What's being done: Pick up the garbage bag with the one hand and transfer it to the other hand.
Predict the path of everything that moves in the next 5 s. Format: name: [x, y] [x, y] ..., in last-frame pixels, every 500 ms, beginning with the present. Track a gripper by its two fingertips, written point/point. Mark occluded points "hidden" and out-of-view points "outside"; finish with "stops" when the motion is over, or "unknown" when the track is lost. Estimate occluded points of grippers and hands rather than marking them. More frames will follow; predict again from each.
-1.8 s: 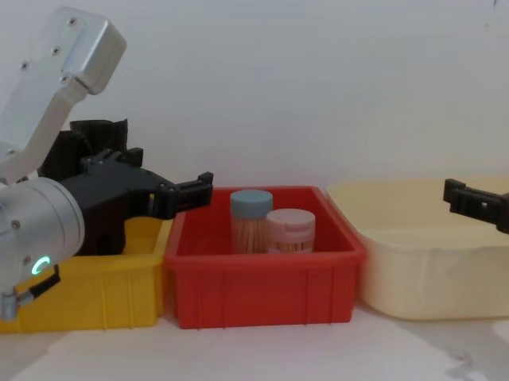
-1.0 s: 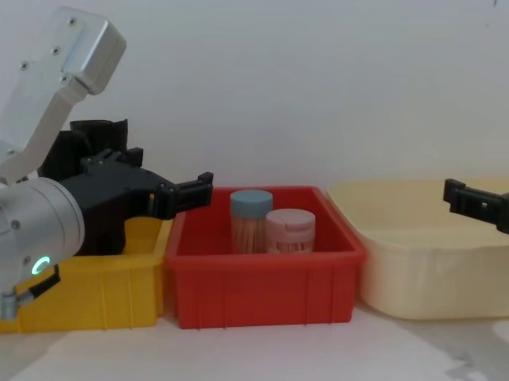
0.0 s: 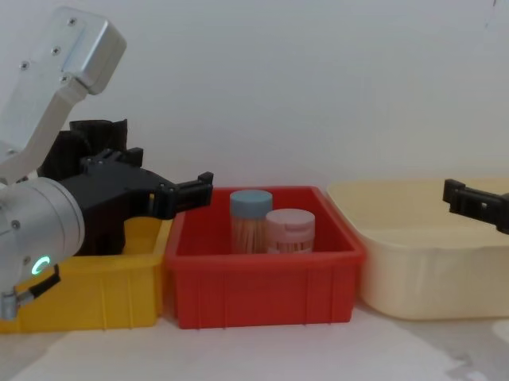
pink-lidded toothpick jar: [290, 251] [290, 251] [290, 251] [290, 251] [290, 251] [290, 251] [289, 250] [295, 230] [323, 177] [379, 118] [441, 171]
robot's right gripper: [448, 187]/outside [424, 190]/[492, 174] [352, 191]/[410, 170] [299, 205]/[350, 179] [285, 224]/[331, 193] [273, 233]/[317, 200] [262, 237]/[300, 207] [266, 227]/[294, 205] [291, 156]/[322, 135] [360, 83]/[394, 63] [405, 116]/[446, 90]

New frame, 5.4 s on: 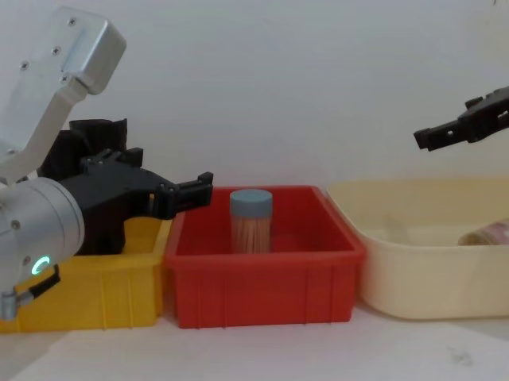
black garbage bag roll with red label: [70, 206] [70, 206] [70, 206] [70, 206] [70, 206] [70, 206] [69, 206] [71, 198] [92, 127] [142, 87] [194, 92]
robot's left gripper: [146, 149]/[212, 174] [143, 144]/[209, 170] [102, 150]/[172, 177] [32, 154]/[108, 180] [15, 153]/[88, 174] [26, 152]/[95, 166] [43, 153]/[91, 162] [53, 152]/[87, 158] [71, 78]/[100, 82] [116, 9]/[145, 9] [183, 43]/[210, 44]
robot's right gripper: [418, 139]/[466, 107] [425, 148]/[472, 115] [427, 150]/[474, 118] stops

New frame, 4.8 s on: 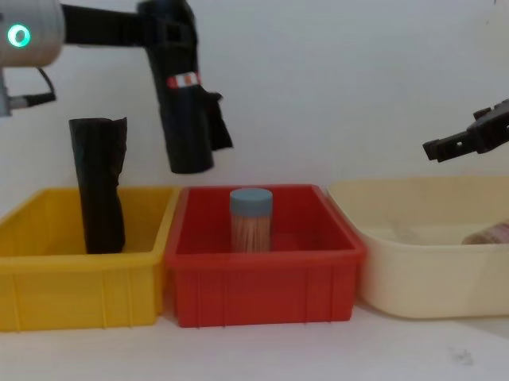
black garbage bag roll with red label: [181, 85] [212, 103] [236, 102] [273, 106] [293, 103] [299, 102] [300, 102] [300, 102] [299, 103] [296, 110] [294, 117]
robot's left gripper: [161, 29]/[188, 30] [200, 47]/[227, 51] [224, 47]/[251, 51] [265, 51]/[292, 54] [282, 48]/[308, 50] [287, 47]/[314, 49] stops
robot's right gripper: [428, 151]/[475, 118] [428, 151]/[475, 118] [428, 151]/[475, 118] [428, 151]/[475, 118] [422, 149]/[469, 117] [373, 141]/[418, 111] [330, 139]/[373, 114] [300, 130]/[344, 111] [267, 128]/[311, 112] [255, 137]/[300, 120] [258, 137]/[292, 124]

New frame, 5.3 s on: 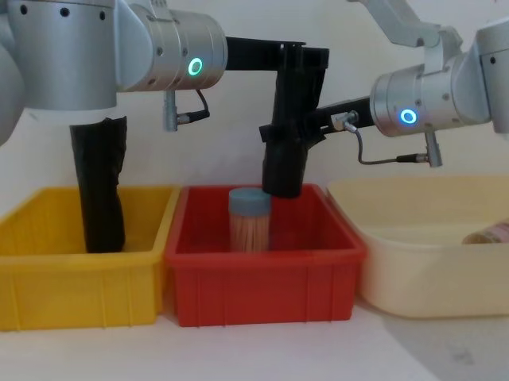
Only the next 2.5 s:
black garbage bag roll with red label: [293, 121] [301, 112] [331, 103] [380, 110] [424, 177] [432, 192]
robot's right gripper: [263, 135]/[286, 126] [270, 125]/[293, 117] [293, 105]/[317, 98] [349, 118]/[373, 110] [399, 142]/[435, 124] [412, 151]/[459, 125]

